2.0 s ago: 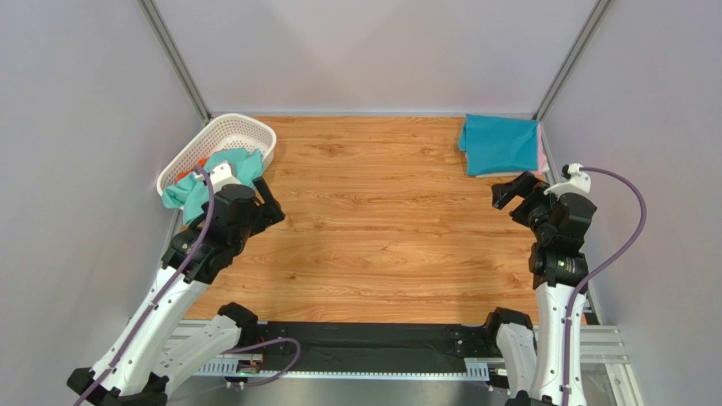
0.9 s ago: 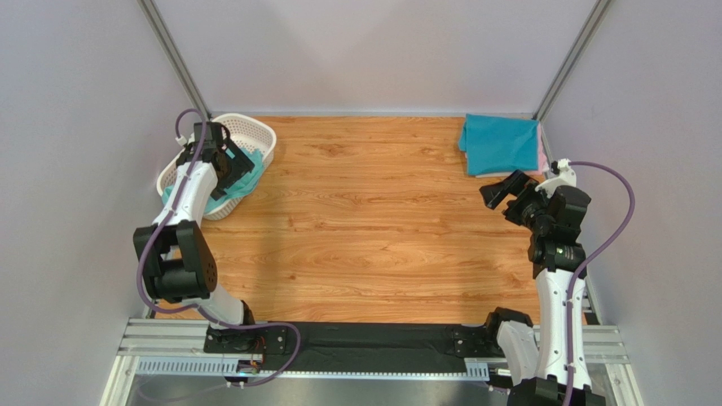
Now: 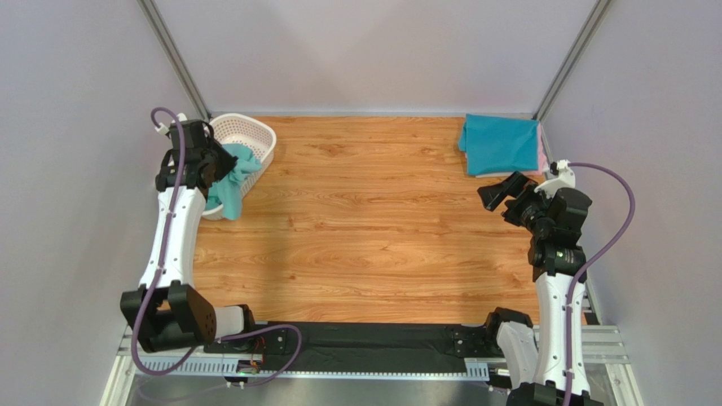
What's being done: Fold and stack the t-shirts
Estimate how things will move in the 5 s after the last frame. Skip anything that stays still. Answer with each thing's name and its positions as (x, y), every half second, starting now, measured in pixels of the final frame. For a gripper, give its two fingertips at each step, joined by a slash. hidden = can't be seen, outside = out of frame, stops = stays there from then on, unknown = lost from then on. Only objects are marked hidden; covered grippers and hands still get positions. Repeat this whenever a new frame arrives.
mint green t-shirt: (226, 178) (231, 141) (396, 185) (377, 241) (377, 246) (378, 245) (378, 245) (378, 245) (380, 242) (379, 242) (389, 241)
robot's left gripper: (234, 161)/(234, 161) (264, 64)/(264, 64) (362, 100)/(362, 100) (269, 227)/(297, 213) (300, 269)/(330, 263) (312, 298)/(335, 296) (320, 301)/(337, 301) (330, 300)/(330, 300) (315, 277)/(315, 277) (307, 281)/(307, 281) (299, 264)/(299, 264)
robot's right gripper: (480, 188)/(505, 200) (481, 187)/(507, 198) (485, 186)/(512, 197) (474, 191)/(501, 203) (459, 210)/(488, 222) (459, 215)/(488, 228) (460, 218)/(489, 231) (459, 219)/(488, 232) (456, 225)/(479, 239) (458, 223)/(474, 235) (469, 213)/(469, 213)

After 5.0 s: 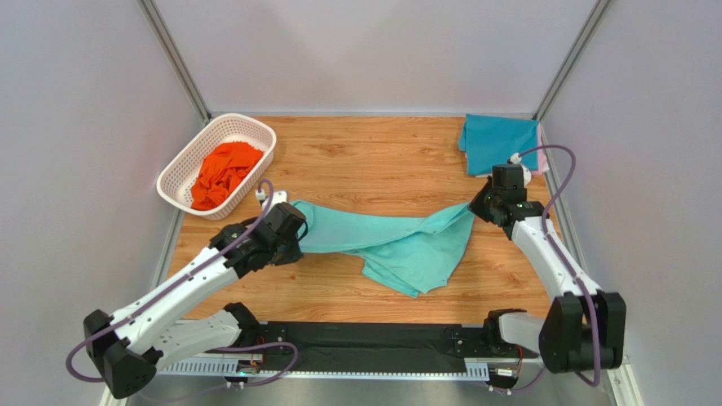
mint green t-shirt: (390, 241) (364, 208) (372, 225) (388, 253) (370, 263) (370, 262) (370, 259) (372, 237) (377, 218) stops
robot's left gripper: (297, 252)/(297, 252) (241, 175)/(241, 175) (177, 181)/(177, 181) (268, 131)/(268, 131) (277, 189)/(305, 182) (277, 221)/(306, 211) (288, 230)/(315, 219) (290, 206)/(316, 195) (289, 190)/(316, 179) (256, 261)/(284, 244) (254, 284)/(273, 269)
robot's right gripper: (471, 206)/(471, 206) (531, 143)/(531, 143) (655, 164)/(655, 164) (506, 107)/(506, 107) (431, 163)/(458, 170) (425, 197)/(453, 203) (422, 217)/(450, 225) (416, 180)/(442, 187) (420, 172)/(448, 177) (434, 194)/(466, 202) (436, 227)/(467, 234)

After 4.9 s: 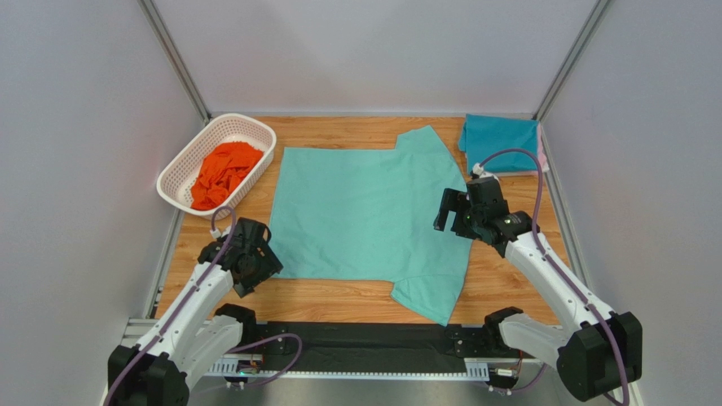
mint green t-shirt: (377, 218) (377, 218) (377, 218) (377, 218) (377, 218) (376, 217) (376, 214) (376, 205) (375, 199) stops
robot's left gripper: (253, 289)/(276, 271) (257, 279)/(273, 265) (266, 272)/(266, 272) (268, 272)/(268, 272) (268, 274)/(268, 274) (267, 276)/(267, 276) (270, 264)/(270, 264) (271, 245)/(271, 245) (270, 232)/(270, 232) (272, 219)/(272, 219) (261, 220)/(282, 204)
robot's right gripper: (436, 223)/(467, 230) (437, 236)/(468, 243) (436, 242)/(468, 248) (412, 301)/(443, 292) (425, 322)/(448, 316) (432, 318)/(432, 318) (436, 281)/(436, 281) (439, 235)/(439, 235) (442, 207)/(442, 207) (442, 193)/(442, 193) (421, 183)/(449, 180)

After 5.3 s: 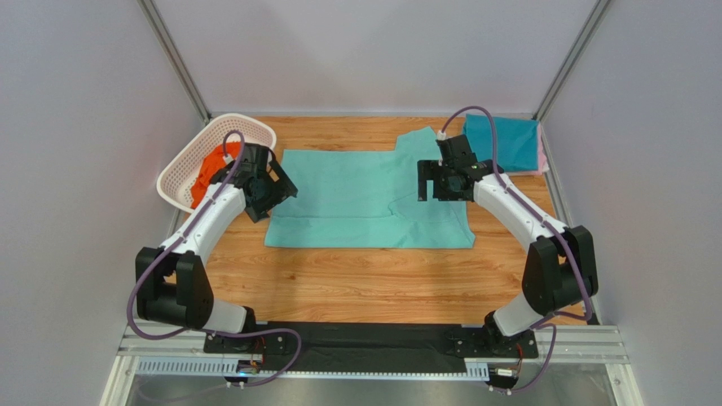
mint green t-shirt: (375, 196) (375, 196) (375, 197) (379, 213) (382, 240) (381, 253) stops
robot's left gripper: (269, 215)/(294, 196) (286, 224)/(311, 207) (288, 234)/(312, 219) (289, 252)/(314, 236) (284, 282)/(310, 265) (267, 302)/(293, 282) (251, 251)/(280, 231) (262, 207)/(293, 196) (281, 200)/(304, 190) (284, 195)/(296, 190) (289, 195)/(289, 195)
robot's right gripper: (421, 197)/(452, 197) (418, 214)/(448, 215) (417, 226)/(447, 228) (425, 242)/(455, 247) (431, 273)/(460, 283) (434, 283)/(463, 296) (438, 229)/(470, 239) (438, 211)/(472, 219) (429, 209)/(462, 215) stops

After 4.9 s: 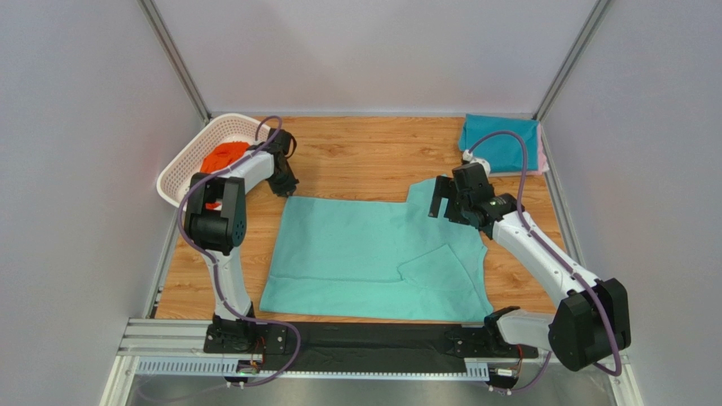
mint green t-shirt: (381, 255) (381, 255) (381, 255) (381, 255) (381, 257) (381, 259) (379, 264) (377, 272) stops
robot's left gripper: (288, 195)/(291, 194) (291, 196)/(291, 196) (290, 196)/(290, 196) (290, 197)/(290, 197) (291, 198)/(291, 198) (289, 202)/(289, 202) (283, 217)/(283, 217) (277, 226)/(277, 226) (275, 242)/(275, 242) (272, 254)/(275, 252) (261, 249)/(288, 234)
robot's right gripper: (433, 210)/(466, 217) (435, 204)/(467, 212) (432, 165)/(458, 171) (435, 173)/(453, 176) (445, 177)/(445, 177) (450, 185)/(450, 185) (459, 209)/(459, 209) (470, 237)/(470, 237) (466, 262)/(466, 262) (465, 288)/(471, 290) (445, 275)/(479, 286)

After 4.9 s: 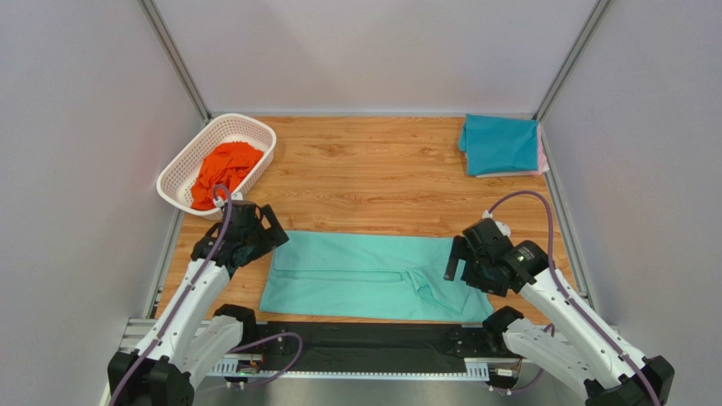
mint green t-shirt: (376, 276) (376, 276) (375, 270) (368, 243) (377, 231) (378, 223) stops
robot's left gripper: (259, 252)/(286, 236) (290, 254)/(316, 242) (295, 261)/(320, 250) (303, 267)/(329, 256) (336, 278)/(361, 269) (371, 281)/(396, 274) (360, 266)/(388, 263) (318, 273)/(347, 271) (308, 295)/(331, 294) (324, 301)/(334, 300) (331, 299)/(331, 299)
robot's right gripper: (447, 278)/(482, 288) (428, 267)/(460, 278) (421, 246)/(450, 258) (400, 192)/(426, 201) (377, 161)/(401, 170) (356, 142)/(376, 152) (359, 141)/(380, 149) (385, 139)/(415, 141) (405, 265)/(436, 264) (407, 281)/(438, 281) (399, 303)/(426, 296)

